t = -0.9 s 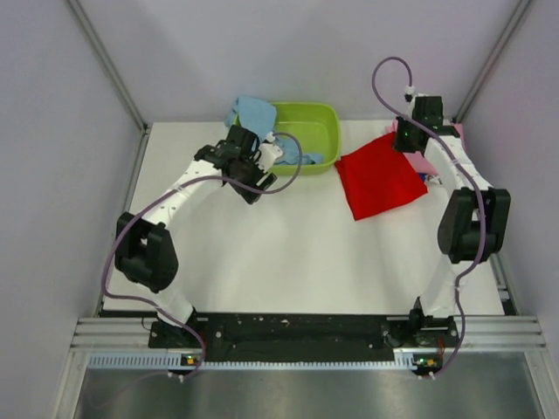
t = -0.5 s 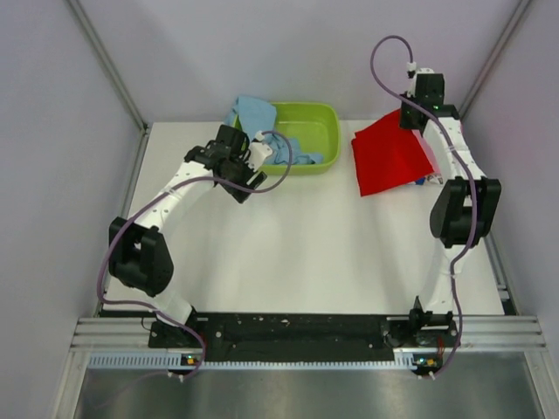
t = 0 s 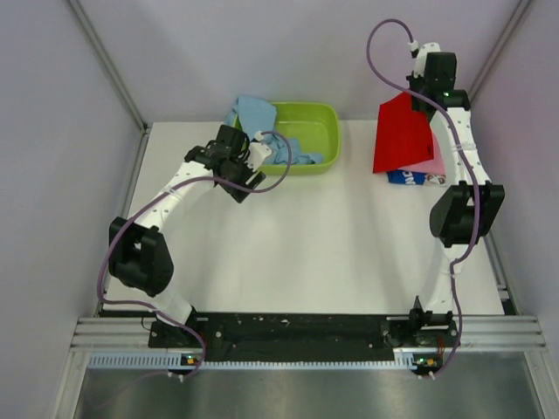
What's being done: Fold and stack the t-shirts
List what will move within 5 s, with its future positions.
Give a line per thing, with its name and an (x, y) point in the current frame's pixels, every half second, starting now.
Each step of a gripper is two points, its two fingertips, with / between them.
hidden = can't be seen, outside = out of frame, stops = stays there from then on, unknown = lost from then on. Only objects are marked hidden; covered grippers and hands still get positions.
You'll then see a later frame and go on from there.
red folded t-shirt: (404, 135) (407, 136) (412, 141) (418, 137) (426, 135) (429, 143) stops
robot's left gripper: (229, 181)/(245, 197) (228, 181)/(243, 197) (224, 178)/(239, 194) (225, 175)/(240, 192) (224, 175)/(238, 192) (224, 175)/(238, 192) (216, 179)/(232, 196) (191, 200)/(217, 215) (202, 205)/(228, 213) (198, 196)/(225, 202) (197, 195)/(225, 202)
robot's right gripper: (419, 100)/(420, 100) (419, 99)/(421, 98) (436, 110)/(437, 109) (447, 105)/(448, 105) (459, 103)/(460, 102) (459, 107)/(480, 95) (427, 99)/(462, 90) (387, 181)/(417, 180) (391, 205)/(421, 207) (392, 201)/(423, 203) (393, 200)/(423, 202)

